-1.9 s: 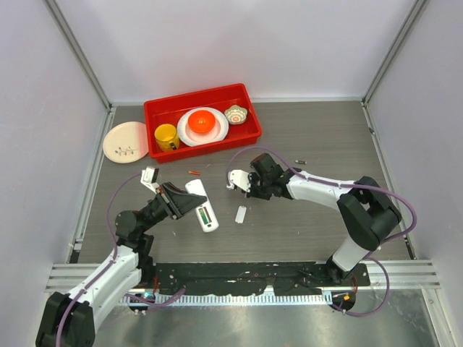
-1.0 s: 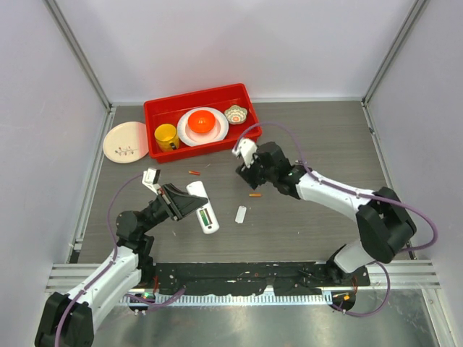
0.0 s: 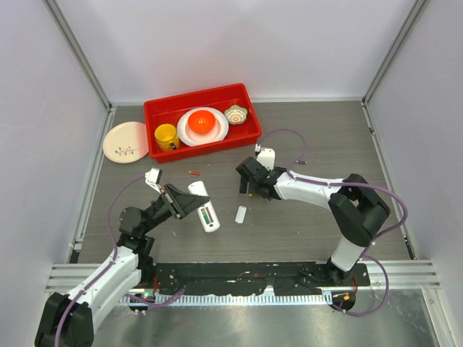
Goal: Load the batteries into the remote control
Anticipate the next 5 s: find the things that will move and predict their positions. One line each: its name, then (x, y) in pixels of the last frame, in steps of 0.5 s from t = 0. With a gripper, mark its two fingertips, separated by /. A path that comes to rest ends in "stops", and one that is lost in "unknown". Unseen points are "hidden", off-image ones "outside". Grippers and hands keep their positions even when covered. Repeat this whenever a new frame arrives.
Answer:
orange battery: (255, 194) hidden hidden hidden hidden hidden hidden hidden (258, 205) stops
robot's right gripper: (247, 187)/(268, 189) (247, 192)/(266, 193) (248, 194)/(264, 195) (250, 194)/(261, 194) (248, 187)/(259, 183) (257, 196)/(258, 185) (258, 210)/(259, 199) (256, 214)/(258, 197) (247, 183)/(261, 165) (245, 180)/(267, 182) (254, 193)/(265, 195)

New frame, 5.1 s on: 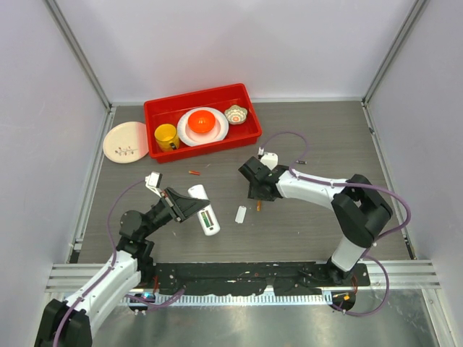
white remote control: (204, 210) (204, 210) (203, 210) (210, 204) (216, 199) (223, 193) stops
orange battery: (258, 205) (258, 205) (258, 205) (254, 201) (249, 196) (243, 192) hidden hidden hidden hidden hidden
robot's left gripper: (208, 200)/(208, 200) (208, 200)/(208, 200) (208, 200)/(208, 200) (208, 200)/(208, 200) (218, 196)/(218, 194) (228, 185)/(228, 183) stops
robot's right gripper: (255, 195)/(265, 196) (255, 200)/(263, 201) (256, 201)/(263, 201) (260, 201)/(260, 201) (257, 175)/(258, 175) (240, 180)/(241, 180) (229, 185)/(229, 185) (228, 189)/(229, 189) (227, 189)/(227, 189) (225, 192)/(226, 192) (227, 194)/(227, 194)

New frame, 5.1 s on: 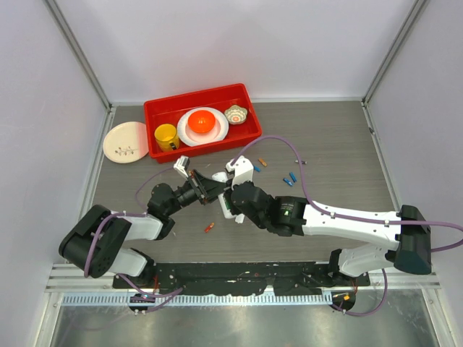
robot's right gripper: (227, 194)/(227, 194) (225, 196)/(230, 194) (222, 196)/(235, 191) (226, 184)/(247, 180) (227, 191)/(241, 195) (225, 189)/(236, 195) (227, 189)/(237, 195) (227, 189)/(235, 195) stops

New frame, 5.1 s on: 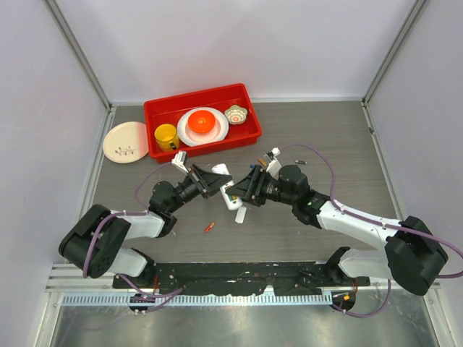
robot's right gripper: (227, 191)/(233, 196) (227, 194)/(232, 197) (226, 194)/(231, 196) (234, 186)/(238, 189) (234, 189)/(238, 192) (232, 191)/(238, 194) (232, 191)/(235, 192) (232, 191)/(235, 192) (230, 189)/(235, 192) (228, 192)/(234, 195) (248, 192)/(262, 193)

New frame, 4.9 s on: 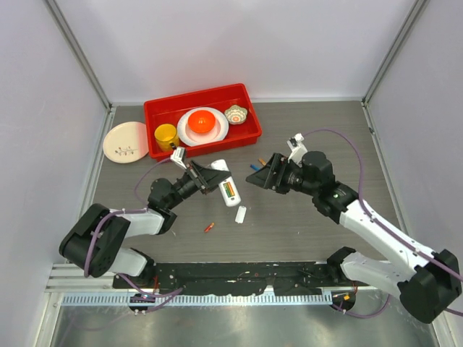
white remote control: (226, 183) (214, 191) (206, 200) stops
orange battery: (230, 189) (219, 198) (211, 208) stops
white battery cover: (241, 214) (241, 214) (241, 214) (239, 214) (236, 214) (234, 215) (234, 214) (231, 207) (242, 194) stops
robot's left gripper: (229, 173)/(229, 172) (216, 187)/(216, 187) (209, 190)/(209, 190) stops
robot's right gripper: (247, 180)/(259, 183) (246, 211)/(262, 210) (234, 210)/(249, 209) (239, 209)/(245, 210) (231, 209)/(246, 212) (253, 221)/(253, 221) (236, 222)/(236, 222) (228, 210)/(228, 210) (230, 195)/(237, 194) (233, 190)/(245, 189) (236, 193)/(254, 192)

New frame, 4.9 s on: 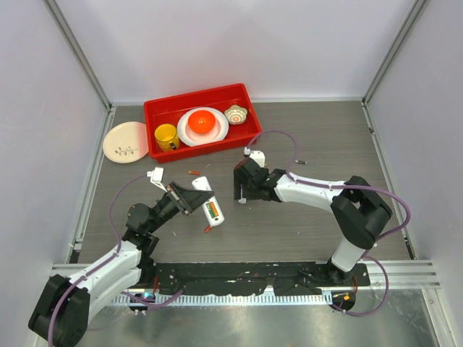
white remote control: (208, 201) (207, 201) (207, 201) (207, 201) (209, 201) (211, 200) (213, 200) (213, 200) (220, 196) (226, 191) (229, 192)
orange battery: (214, 209) (213, 209) (213, 209) (213, 209) (215, 209) (217, 208) (219, 208) (219, 208) (225, 204) (232, 197) (235, 197)
white battery cover: (242, 194) (242, 194) (243, 195) (244, 195) (245, 197) (247, 200) (249, 202) (252, 204) (258, 194) (257, 194) (245, 198)
robot's left gripper: (212, 191)/(212, 191) (211, 191)/(211, 191) (211, 191)/(211, 191) (211, 191)/(211, 191) (212, 191)/(212, 191) (217, 191)/(218, 191) (217, 191)/(218, 191) (217, 191)/(218, 191) (224, 187)/(225, 186) (229, 182)/(230, 180) (231, 183)/(232, 181)
robot's right gripper: (237, 194)/(256, 193) (237, 196)/(253, 194) (241, 199)/(253, 196) (240, 199)/(250, 197) (243, 201)/(249, 199) (243, 206)/(255, 204) (246, 207)/(255, 205) (248, 207)/(254, 205) (256, 194)/(263, 192) (255, 200)/(263, 197) (240, 205)/(247, 202)

